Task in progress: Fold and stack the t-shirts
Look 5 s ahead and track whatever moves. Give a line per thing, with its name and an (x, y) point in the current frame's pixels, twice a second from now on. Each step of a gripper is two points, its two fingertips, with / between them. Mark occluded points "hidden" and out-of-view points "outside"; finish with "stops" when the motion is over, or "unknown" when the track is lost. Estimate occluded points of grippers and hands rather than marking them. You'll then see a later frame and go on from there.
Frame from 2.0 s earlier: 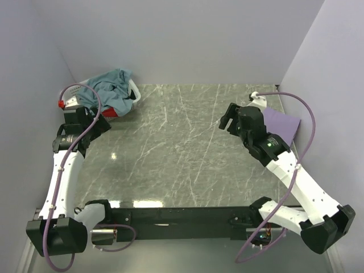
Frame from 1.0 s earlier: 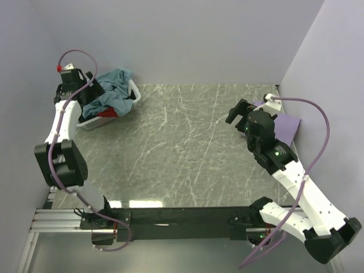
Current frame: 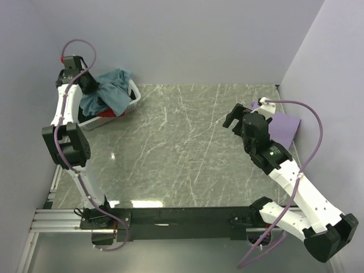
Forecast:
blue-gray t-shirt: (106, 93) (101, 83) (105, 82) (158, 109) (164, 119) (169, 128) (170, 131) (170, 131) (170, 130) (180, 119) (189, 113)
robot's left gripper: (99, 88)/(99, 88) (79, 64)/(79, 64) (103, 28)/(103, 28) (131, 92)/(142, 83) (148, 133)/(160, 128) (150, 148)/(162, 145) (151, 148)/(163, 145) (154, 144)/(163, 141) (162, 141)/(162, 141) (141, 98)/(141, 98) (130, 94)/(130, 94)
robot's right gripper: (229, 115)/(248, 122) (226, 116)/(245, 123) (223, 117)/(241, 123) (224, 118)/(242, 125) (207, 139)/(222, 142) (198, 154)/(210, 155) (196, 158)/(207, 159) (195, 155)/(204, 155) (200, 154)/(200, 154) (230, 106)/(230, 106) (252, 91)/(252, 91)

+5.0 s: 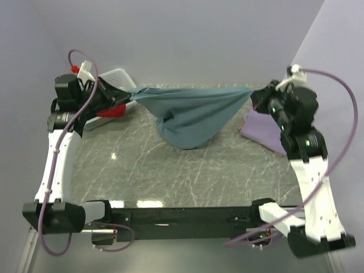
blue-gray t-shirt: (190, 113) (186, 136) (180, 143) (176, 149) (176, 150) (176, 150) (176, 150) (176, 150) (178, 148) stops
robot's left gripper: (130, 94)/(130, 94) (114, 119)/(121, 111) (105, 124)/(117, 115) (112, 148)/(125, 141) (129, 156)/(141, 150) (130, 156)/(142, 149) (130, 155)/(142, 148) (128, 156)/(141, 149) (129, 165)/(141, 160) (134, 182)/(144, 179) (132, 183)/(138, 181)
robot's right gripper: (252, 91)/(252, 91) (207, 136)/(207, 136) (147, 167)/(150, 164) (185, 138)/(199, 136) (213, 141)/(223, 144) (215, 142)/(222, 145) (213, 139)/(217, 140) (214, 142)/(214, 142) (233, 127)/(233, 127) (245, 128)/(245, 128) (244, 130)/(244, 130)

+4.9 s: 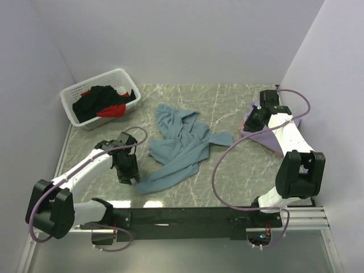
blue-gray t-shirt: (180, 148) (180, 148) (180, 147) (170, 145) (167, 144) (165, 145) (166, 145) stops
robot's left gripper: (132, 184)/(139, 181) (133, 190)/(139, 188) (136, 187)/(136, 187) (107, 157)/(107, 157) (102, 157)/(102, 157) (103, 156)/(103, 156) (104, 155)/(104, 155) (106, 156)/(106, 156) (107, 155)/(107, 155) stops
robot's right gripper: (245, 130)/(245, 130) (243, 130)/(243, 130) (243, 130)/(243, 130) (230, 132)/(230, 132) (218, 154)/(220, 155) (199, 163)/(202, 163) (201, 165)/(204, 165) (209, 175)/(213, 175) (209, 177)/(215, 178) (208, 180)/(214, 180) (210, 179)/(210, 179)

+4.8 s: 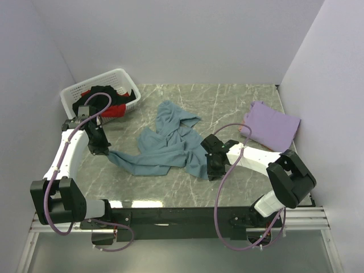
blue-gray t-shirt: (168, 146) (169, 142) (172, 123) (176, 88) (180, 99) (181, 115) (184, 92) (198, 99) (191, 132) (182, 149) (181, 153)
robot's left gripper: (108, 154)/(108, 154) (108, 153)/(108, 153) (105, 107)/(105, 107) (84, 55)/(84, 55) (43, 58)/(43, 58) (93, 64)/(93, 64) (80, 51)/(80, 51) (11, 78)/(11, 78) (79, 91)/(79, 91) (100, 114)/(111, 104) (121, 142)/(131, 132)
robot's right gripper: (210, 179)/(211, 179) (216, 170)/(216, 170) (248, 98)/(248, 98) (273, 49)/(273, 49) (337, 21)/(337, 21) (267, 31)/(267, 31) (294, 18)/(294, 18) outside (296, 7)/(296, 7) (233, 72)/(245, 76) (210, 110)/(223, 113)

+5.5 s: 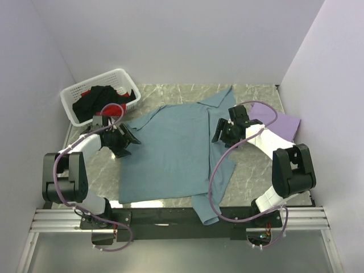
blue-gray t-shirt: (181, 153) (179, 152) (176, 149) (176, 149) (176, 149) (174, 148) (172, 147) stops
robot's left gripper: (131, 153)/(140, 143) (128, 152)/(137, 142) (119, 144)/(130, 135) (116, 136)/(127, 128) (129, 143)/(140, 134) (125, 153)/(136, 144) (118, 149)/(129, 140) (110, 146)/(123, 139) (117, 137)/(129, 130) (120, 146)/(133, 138) (117, 160)/(131, 152)
robot's right gripper: (213, 141)/(225, 146) (213, 145)/(225, 150) (221, 135)/(233, 140) (221, 133)/(233, 137) (216, 134)/(228, 139) (214, 144)/(225, 150) (222, 140)/(234, 145) (224, 134)/(235, 138) (221, 123)/(233, 128) (205, 146)/(217, 149) (206, 154)/(218, 158)

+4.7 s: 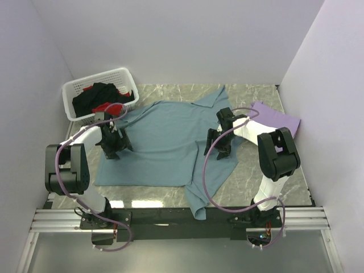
blue-gray t-shirt: (172, 146) (173, 144) (177, 138) stops
robot's left gripper: (119, 158)/(133, 150) (117, 157)/(130, 150) (122, 146)/(135, 140) (129, 137)/(141, 130) (112, 145)/(125, 137) (103, 154)/(114, 144) (103, 156)/(113, 145) stops
robot's right gripper: (205, 154)/(217, 158) (212, 151)/(223, 156) (220, 136)/(232, 142) (220, 128)/(231, 132) (203, 166)/(215, 167) (208, 176)/(215, 177) (208, 179)/(208, 179) (207, 178)/(210, 178) (211, 182)/(217, 182) (212, 181)/(212, 181) (183, 169)/(183, 169)

